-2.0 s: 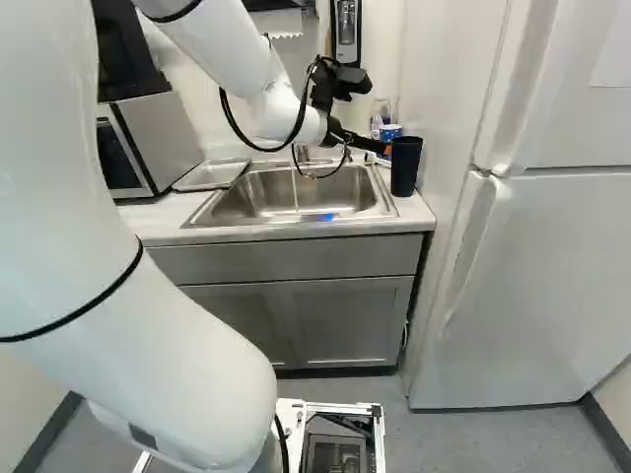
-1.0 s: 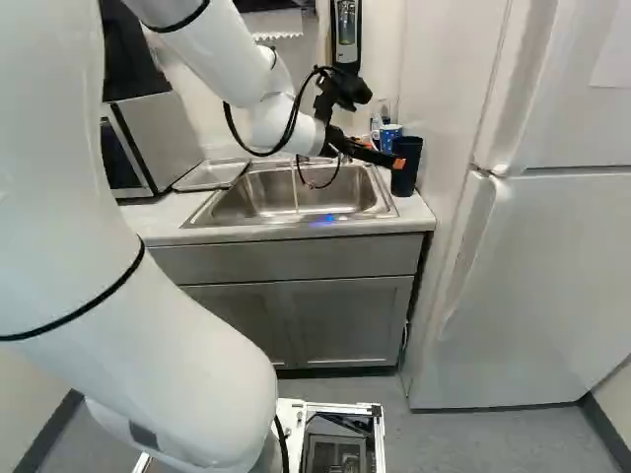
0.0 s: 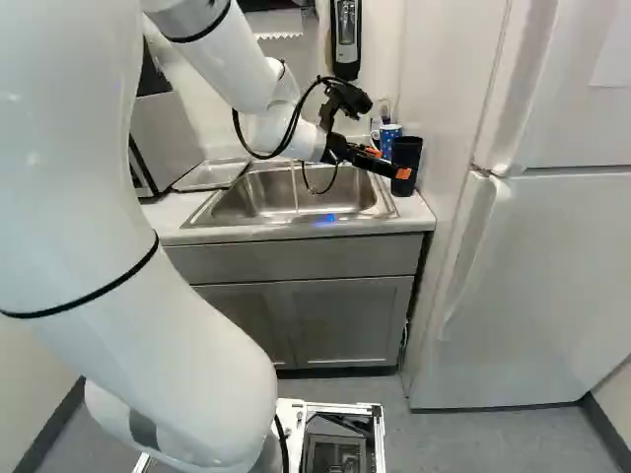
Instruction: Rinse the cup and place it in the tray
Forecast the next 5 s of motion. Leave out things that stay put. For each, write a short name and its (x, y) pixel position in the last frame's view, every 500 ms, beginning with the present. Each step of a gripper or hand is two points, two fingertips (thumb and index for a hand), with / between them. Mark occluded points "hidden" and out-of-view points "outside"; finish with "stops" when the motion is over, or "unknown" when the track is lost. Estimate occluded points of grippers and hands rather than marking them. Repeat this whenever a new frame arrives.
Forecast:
black plastic cup: (405, 167) (405, 167) (405, 167) (405, 167) (405, 167) (407, 167) (409, 164) (407, 153) (402, 135) (397, 117) (390, 105)
black gripper with orange tips: (410, 174)/(381, 154) (409, 173)/(382, 154) (410, 172)/(385, 153) (416, 172)/(391, 152) (418, 172)/(395, 151) (420, 171)/(400, 152) (421, 166)/(405, 152) (420, 155)/(403, 142) (416, 137)/(398, 126) (411, 120)/(393, 111) (403, 110)/(384, 100)

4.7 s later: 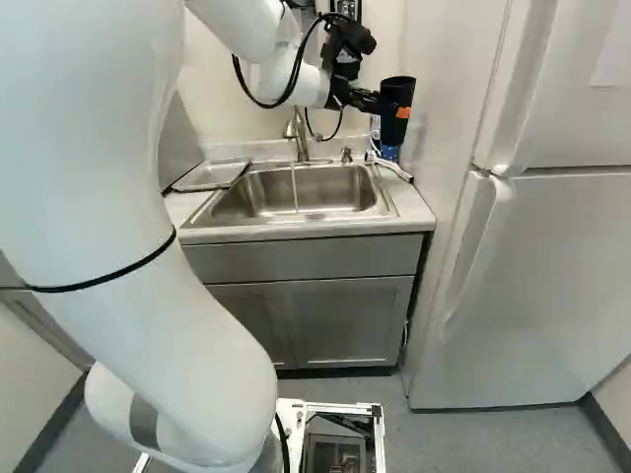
black plastic cup: (395, 110) (387, 101) (380, 93) (377, 94) (372, 101) (364, 101) (354, 100) (344, 104) (339, 115) (338, 127) (335, 131)
black gripper with orange tips: (409, 113)/(390, 104) (399, 107)/(380, 98) (390, 103)/(371, 92) (385, 106)/(368, 91) (382, 111)/(361, 100) (376, 109)/(353, 102) (366, 104)/(343, 102) (356, 105)/(333, 106) (351, 114)/(328, 116) (350, 125)/(327, 127) (347, 129)/(324, 131)

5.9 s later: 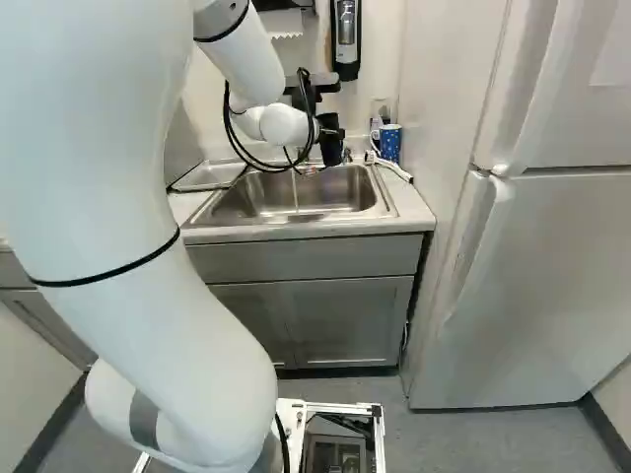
black plastic cup: (330, 139) (331, 140) (332, 141) (333, 142) (330, 151) (326, 159) (320, 163) (313, 164) (307, 164) (302, 164) (297, 164)
black gripper with orange tips: (341, 135)/(318, 138) (342, 136)/(319, 139) (343, 136)/(320, 139) (344, 137)/(321, 140) (340, 145)/(318, 148) (337, 153)/(314, 156) (331, 157)/(308, 159) (324, 158)/(301, 160) (318, 158)/(296, 161) (313, 159)/(291, 161) (308, 160)/(286, 161)

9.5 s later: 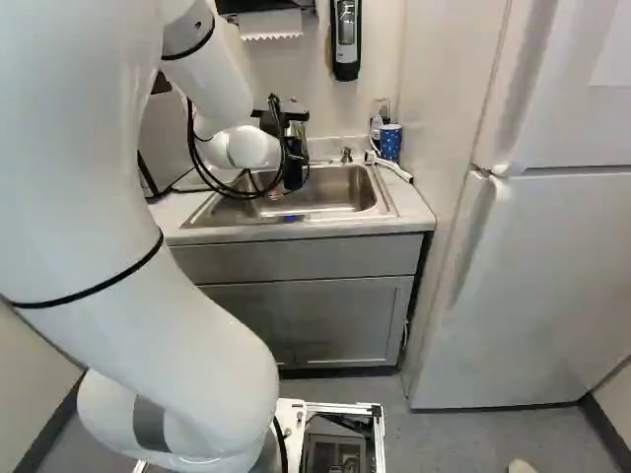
black plastic cup: (292, 164) (292, 164) (292, 164) (285, 164) (278, 164) (270, 162) (258, 156) (247, 150) (241, 144) (237, 140) (236, 140)
black gripper with orange tips: (303, 160)/(281, 161) (303, 160)/(281, 161) (303, 160)/(281, 161) (296, 160)/(274, 161) (290, 160)/(267, 161) (282, 158)/(259, 159) (271, 151)/(247, 153) (260, 144)/(236, 146) (254, 138)/(230, 140) (250, 133)/(227, 136) (249, 135)/(226, 134)

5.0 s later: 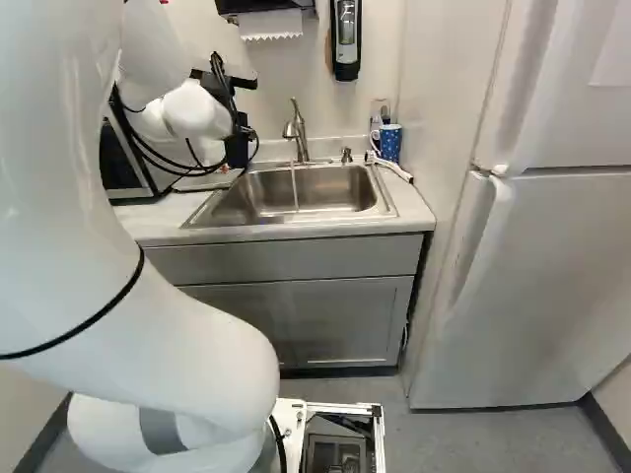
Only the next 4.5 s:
black gripper with orange tips: (249, 135)/(226, 134) (248, 139)/(227, 131) (246, 142)/(228, 128) (243, 145)/(230, 125) (239, 146)/(232, 123) (235, 146)/(233, 122) (232, 144)/(235, 121) (230, 142)/(238, 120) stops
human hand: outside outside outside (626, 435)/(628, 452) (626, 435)/(628, 453) (625, 435)/(628, 453) (625, 433)/(628, 451) (624, 430)/(628, 448) (623, 427)/(628, 445) (625, 420)/(629, 438)

